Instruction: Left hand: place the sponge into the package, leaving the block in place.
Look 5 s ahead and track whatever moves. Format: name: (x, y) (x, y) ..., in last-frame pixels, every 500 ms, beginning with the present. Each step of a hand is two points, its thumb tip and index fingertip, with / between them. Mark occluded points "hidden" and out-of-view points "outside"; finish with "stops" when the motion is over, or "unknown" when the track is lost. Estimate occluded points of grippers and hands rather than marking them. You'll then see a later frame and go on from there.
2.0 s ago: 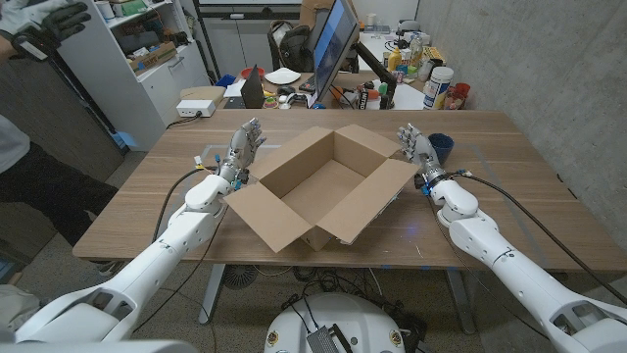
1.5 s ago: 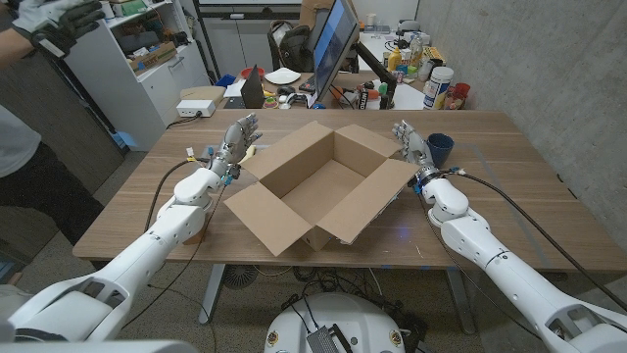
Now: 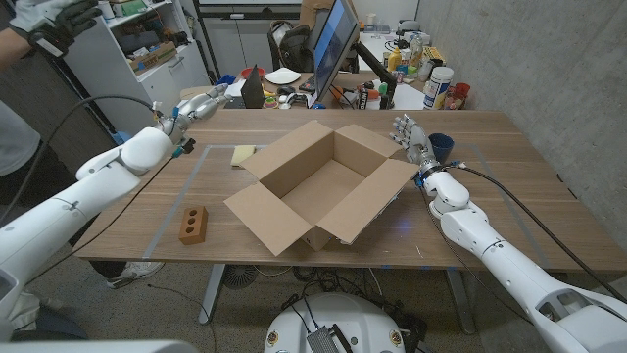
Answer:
left robot hand: (231, 97)/(226, 85) (232, 99)/(230, 80) (229, 102)/(234, 76) (223, 106)/(227, 76) (208, 105)/(211, 75) (215, 110)/(218, 83) (232, 119)/(237, 91) (245, 130)/(252, 103) (243, 141)/(249, 116) (244, 147)/(252, 123) (245, 152)/(255, 131)
right robot hand: (392, 136)/(396, 119) (390, 135)/(396, 118) (389, 134)/(394, 118) (386, 136)/(392, 119) (383, 136)/(387, 119) (379, 133)/(383, 117) (378, 132)/(382, 117) (380, 130)/(383, 115) (377, 124)/(380, 108) (374, 122)/(377, 106) (371, 120)/(374, 104)
gloved human hand: (78, 1)/(98, 3) (66, 1)/(87, 1) (61, 1)/(83, 1) (63, 1)/(85, 2) (64, 2)/(87, 2) (68, 1)/(90, 2) (72, 1)/(92, 1) (75, 1)/(97, 0) (78, 3)/(94, 0) (83, 7)/(92, 0) (87, 10)/(89, 0)

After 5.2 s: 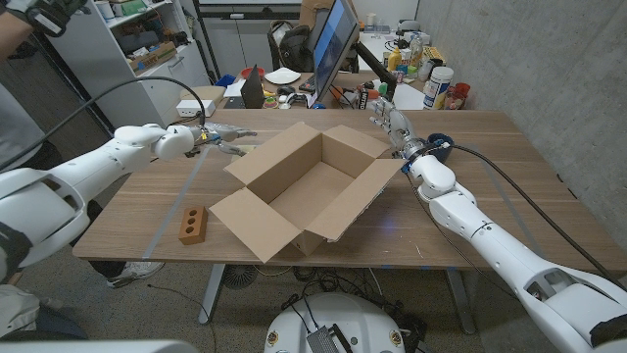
yellow sponge: (243, 156) (243, 156) (243, 156) (243, 156) (243, 154) (243, 152) (242, 148) (239, 137) (236, 126) (237, 117) (242, 111)
left robot hand: (245, 154)/(257, 134) (239, 157)/(257, 140) (235, 160)/(253, 143) (234, 160)/(251, 145) (235, 158)/(249, 144) (236, 156)/(248, 143) (235, 152)/(246, 140) (231, 142)/(242, 130) (227, 132)/(238, 119) (226, 124)/(237, 110) (232, 118)/(242, 104)
gloved human hand: (89, 12)/(88, 0) (89, 13)/(88, 0) (91, 16)/(90, 0) (94, 20)/(92, 0) (91, 22)/(90, 0) (88, 23)/(88, 1) (86, 24)/(86, 1) outside outside outside outside

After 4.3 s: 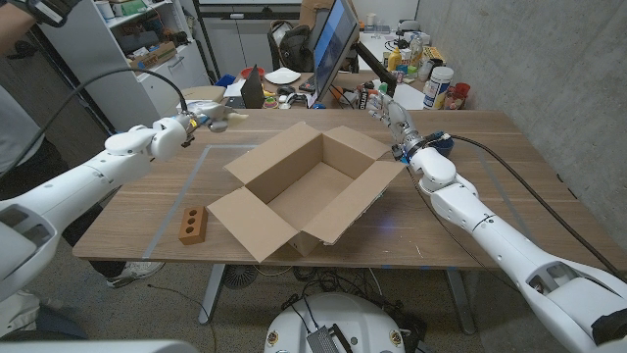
yellow sponge: (234, 120) (240, 114) (246, 108) (254, 103) (268, 105) (281, 107) (288, 110) (298, 113) (310, 120) (318, 131) (322, 146)
left robot hand: (224, 126)/(235, 113) (230, 120)/(240, 106) (235, 114)/(245, 100) (242, 109)/(251, 95) (254, 108)/(264, 96) (266, 108)/(276, 96) (273, 111)/(284, 98) (281, 113)/(293, 100) (293, 118)/(307, 106) (301, 128)/(313, 117) (305, 140)/(320, 131)
right robot hand: (369, 113)/(370, 96) (374, 111)/(374, 94) (378, 109)/(378, 93) (382, 108)/(382, 91) (385, 109)/(385, 93) (388, 110)/(388, 94) (388, 109)/(389, 93) (388, 109)/(390, 93) stops

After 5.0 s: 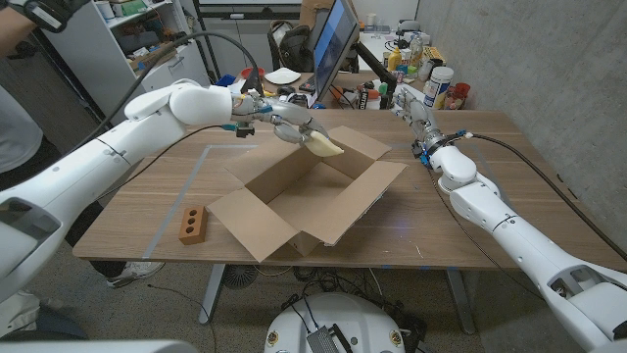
yellow sponge: (322, 146) (319, 157) (315, 169) (315, 176) (317, 183) (318, 188) (321, 190) (322, 192) (323, 192) (320, 198) (313, 210)
left robot hand: (305, 140)/(320, 131) (305, 151)/(320, 144) (306, 163)/(320, 157) (307, 171)/(321, 165) (308, 176)/(322, 170) (311, 181)/(324, 176) (315, 188)/(330, 182) (315, 195)/(334, 183) (317, 190)/(334, 178) (318, 184)/(334, 170) (319, 175)/(333, 160)

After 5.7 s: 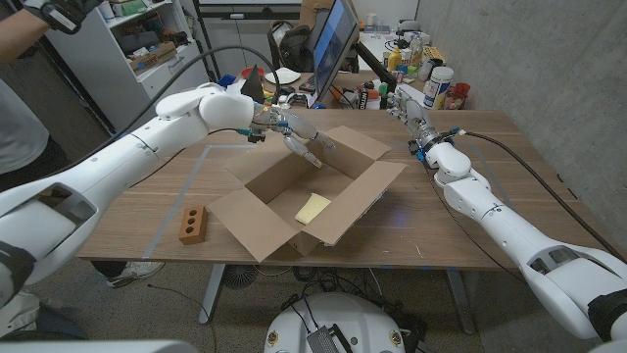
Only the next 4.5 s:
left robot hand: (320, 166)/(335, 147) (323, 153)/(338, 137) (326, 144)/(339, 126) (327, 136)/(338, 117) (326, 129)/(336, 108) (324, 119)/(332, 98) (322, 109)/(330, 88) (320, 103)/(327, 83) (318, 99)/(324, 78) (316, 94)/(321, 74)

